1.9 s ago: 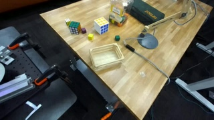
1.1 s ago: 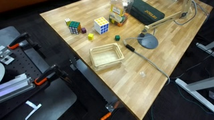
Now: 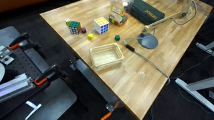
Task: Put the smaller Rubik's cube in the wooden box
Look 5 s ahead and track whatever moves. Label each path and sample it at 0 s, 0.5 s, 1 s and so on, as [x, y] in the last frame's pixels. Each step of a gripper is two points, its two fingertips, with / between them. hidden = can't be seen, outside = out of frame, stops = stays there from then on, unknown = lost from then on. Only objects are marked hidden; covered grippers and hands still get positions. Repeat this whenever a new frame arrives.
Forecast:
black two-finger gripper: outside outside outside outside outside [49, 2]/[68, 9] [49, 9]/[68, 16] [49, 16]/[68, 24] [53, 19]/[71, 26] [58, 21]/[75, 26] [61, 23]/[78, 27]

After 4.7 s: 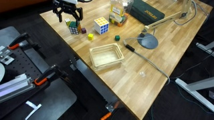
black Rubik's cube with green top: [75, 28] [75, 28] [75, 28] [75, 28] [75, 26] [80, 26] [86, 26] [88, 30] [89, 34] [91, 37] [98, 42]
black two-finger gripper: [61, 22]/[77, 26] [62, 23]/[78, 28] [64, 25]/[79, 29] [66, 26]/[80, 30] [71, 23]/[79, 26] [76, 23]/[82, 26] [82, 23]/[87, 28] [85, 26]/[88, 32] [85, 29]/[88, 36] [88, 32]/[91, 39] [96, 38]/[98, 44]

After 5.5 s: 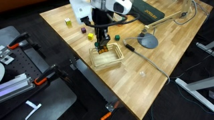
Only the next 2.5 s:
black Rubik's cube with green top: [101, 47] [101, 51] [101, 54] [101, 56] [101, 58] [101, 58]
black two-finger gripper: [99, 43]/[101, 49] [99, 47]/[101, 53] [100, 48]/[102, 56] [101, 49]/[103, 58] [102, 50]/[104, 60] [94, 41]/[95, 54]

